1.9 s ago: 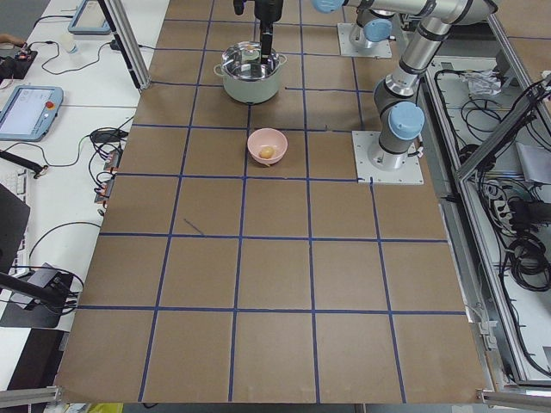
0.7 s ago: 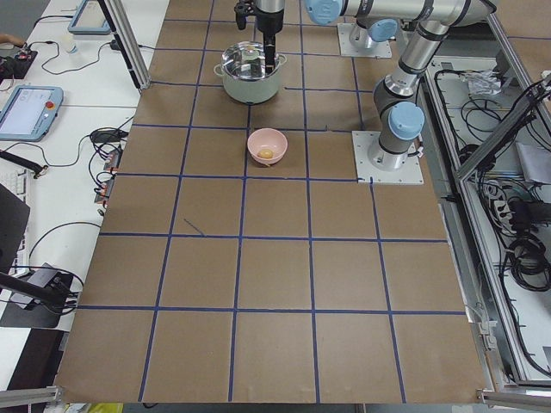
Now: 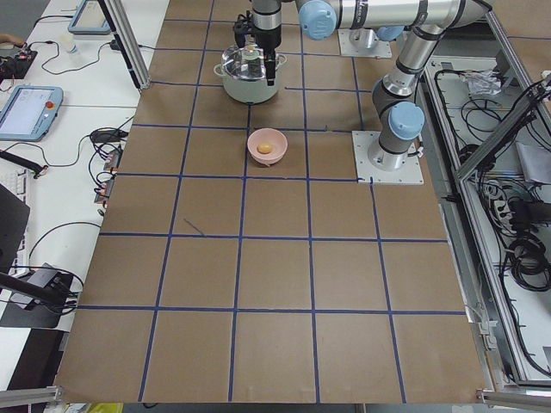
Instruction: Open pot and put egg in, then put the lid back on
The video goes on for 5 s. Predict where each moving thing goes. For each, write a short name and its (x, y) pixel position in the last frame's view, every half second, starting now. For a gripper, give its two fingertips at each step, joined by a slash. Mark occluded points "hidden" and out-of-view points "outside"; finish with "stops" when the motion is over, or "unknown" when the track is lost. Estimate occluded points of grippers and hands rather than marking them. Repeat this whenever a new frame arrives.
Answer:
glass pot lid: (250, 60) (250, 60) (250, 60) (250, 60) (250, 60) (250, 60) (250, 60) (249, 58) (249, 53) (251, 39) (254, 16)
robot's left gripper: (270, 87)/(269, 69) (265, 118)/(261, 100) (264, 140)/(260, 122) (265, 149)/(262, 131) (266, 151)/(264, 133) (264, 153)/(264, 135) (267, 158)/(267, 140) (267, 160)/(267, 142) (268, 161)/(268, 143) (268, 160)/(268, 144) (268, 156)/(268, 147)
robot's right gripper: (252, 39)/(255, 28) (251, 53)/(254, 42) (250, 58)/(253, 47) (250, 60)/(252, 50) (249, 59)/(250, 49) (246, 59)/(248, 50) (245, 59)/(247, 50) (245, 58)/(247, 51) (245, 57)/(247, 51) (244, 36)/(245, 30) (250, 6)/(251, 0)

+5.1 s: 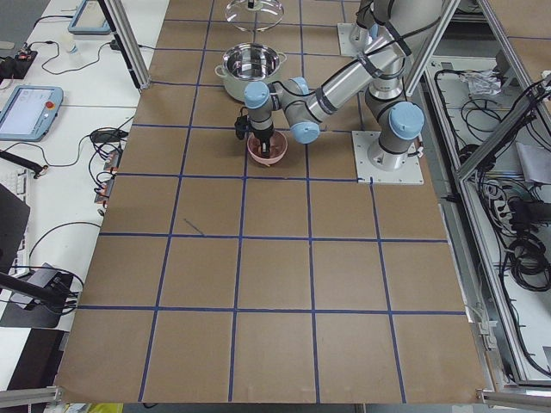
brown egg: (266, 150) (260, 134) (255, 118) (249, 103) (246, 87) (244, 72) (244, 68) (246, 74) hidden hidden hidden
robot's left gripper: (267, 156)/(268, 147) (265, 154)/(265, 145) (260, 145)/(260, 136) (253, 113)/(253, 104) (250, 85)/(251, 77) (247, 70)/(248, 64) (244, 73)/(245, 67) (246, 79)/(247, 73) (249, 82)/(250, 77) (247, 80)/(250, 71) (240, 75)/(244, 64)
robot's right gripper: (251, 3)/outside outside outside outside outside stops

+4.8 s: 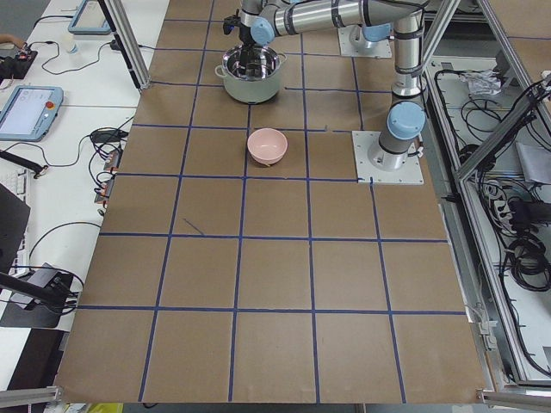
robot's left gripper: (243, 75)/(248, 65) (242, 79)/(244, 64) (255, 78)/(252, 60) (261, 75)/(257, 56) (261, 76)/(257, 58) (260, 72)/(258, 55) (258, 71)/(258, 53) stops
robot's right gripper: outside (261, 1)/outside (256, 25)/(256, 19) (251, 47)/(250, 40) (251, 54)/(250, 48) (251, 57)/(250, 50) (251, 57)/(249, 50) (249, 57)/(248, 50) (249, 57)/(246, 51) (247, 56)/(245, 49) (247, 56)/(243, 45)

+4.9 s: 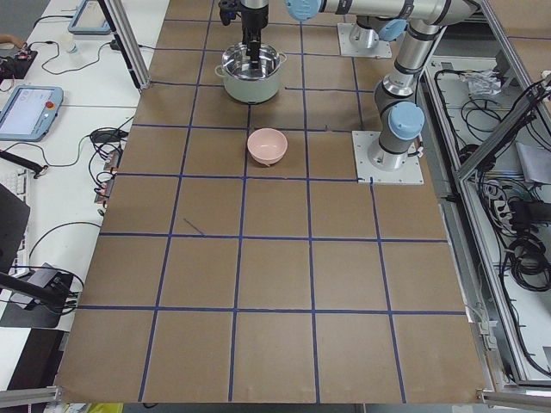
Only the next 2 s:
robot's right gripper: (247, 57)/(244, 46) (240, 32)/(237, 20) outside outside outside

